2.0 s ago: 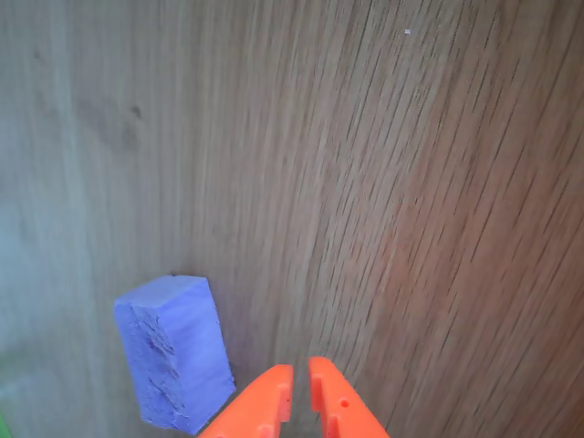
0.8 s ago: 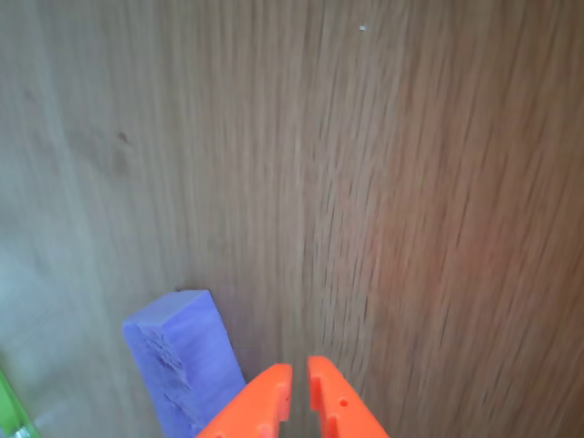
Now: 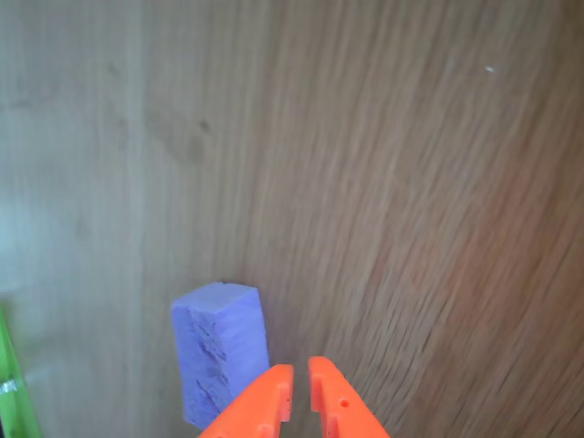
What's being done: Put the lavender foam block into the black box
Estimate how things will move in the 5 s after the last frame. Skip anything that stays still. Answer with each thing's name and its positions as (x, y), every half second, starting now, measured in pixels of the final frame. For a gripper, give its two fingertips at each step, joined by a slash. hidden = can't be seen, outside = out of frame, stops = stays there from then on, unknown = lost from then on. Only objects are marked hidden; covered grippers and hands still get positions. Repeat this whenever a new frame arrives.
lavender foam block: (221, 354) (228, 349) (235, 345) (229, 320) (224, 296) (226, 281) (240, 282) (254, 282) (271, 299) (263, 297) (256, 296)
orange gripper: (285, 366)/(317, 358) (286, 366)/(318, 358) (287, 366)/(318, 358) (288, 369)/(320, 361) (288, 372)/(321, 364) (288, 373)/(321, 365) (287, 371)/(320, 364) (287, 370)/(319, 362) (176, 361)/(319, 361) (121, 373)/(320, 361) (66, 384)/(320, 361)

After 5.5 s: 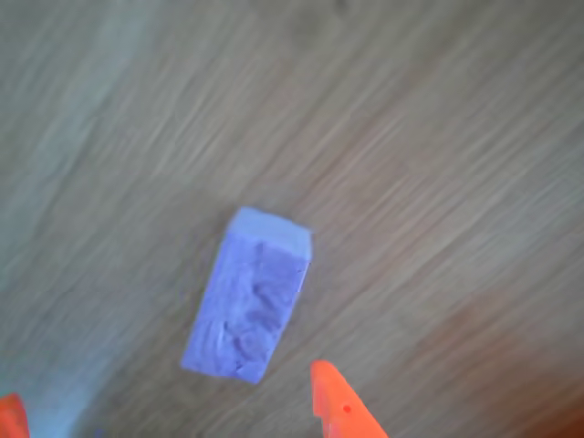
lavender foam block: (248, 294) (213, 305) (189, 320) (211, 343) (236, 344) (261, 346) (266, 346) stops
orange gripper: (11, 396)/(320, 361) (5, 409)/(319, 363) (0, 420)/(317, 365) (17, 416)/(317, 366) (101, 395)/(318, 365) (186, 375)/(319, 364) (204, 370)/(320, 363) stops

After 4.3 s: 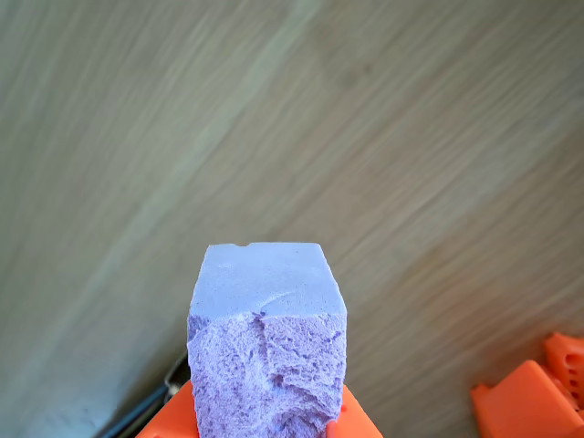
lavender foam block: (266, 349) (268, 349) (273, 319) (284, 246) (323, 315) (362, 383) hidden hidden hidden hidden hidden
orange gripper: (205, 370)/(318, 366) (205, 370)/(319, 366) (173, 373)/(318, 366) (91, 381)/(313, 368) (187, 378)/(313, 368) (282, 375)/(313, 369) (282, 373)/(313, 366) (282, 371)/(314, 364) stops

